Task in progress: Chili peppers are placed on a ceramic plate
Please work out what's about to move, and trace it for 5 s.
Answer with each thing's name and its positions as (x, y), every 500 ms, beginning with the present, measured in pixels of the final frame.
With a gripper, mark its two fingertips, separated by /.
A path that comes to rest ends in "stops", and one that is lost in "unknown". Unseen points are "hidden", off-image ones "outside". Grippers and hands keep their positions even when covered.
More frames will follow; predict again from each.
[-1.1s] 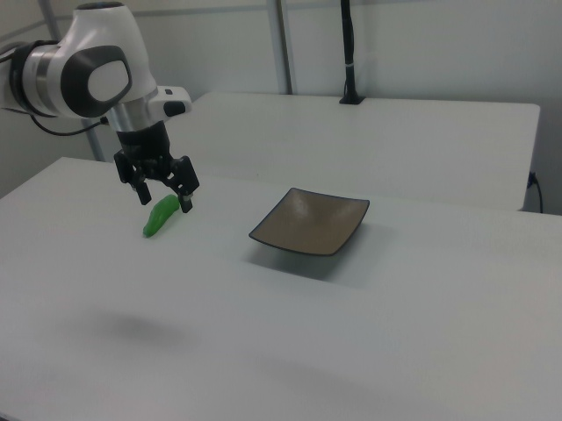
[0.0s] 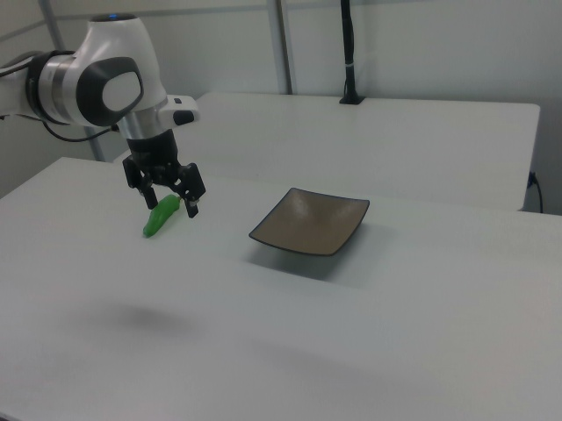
green chili pepper: (162, 214) (162, 214) (162, 214) (162, 214) (162, 214) (161, 214) (161, 214) (161, 213) (175, 204) (192, 192) (210, 181)
gripper: (193, 214)/(156, 207) (187, 203)/(153, 195) (180, 187)/(151, 176) (173, 182)/(146, 169) (176, 192)/(150, 178) (172, 209)/(146, 196) (173, 216)/(149, 206) (167, 216)/(156, 212) (171, 198)/(160, 194) (184, 188)/(172, 185) (219, 185)/(206, 184)

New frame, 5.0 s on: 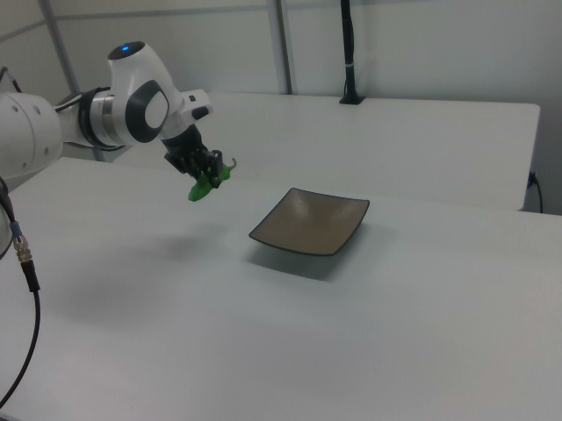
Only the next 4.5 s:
green chili pepper: (210, 181) (251, 183) (273, 178) (288, 178) (294, 195) (300, 212) (304, 223) stops
gripper: (218, 185)/(206, 184) (262, 187)/(249, 186) (284, 174)/(270, 174) (297, 175)/(282, 176) (304, 170)/(271, 173) (293, 180)/(260, 182) (250, 195)/(216, 196) (214, 198)/(176, 193) (196, 197)/(156, 190) (198, 200)/(158, 193)

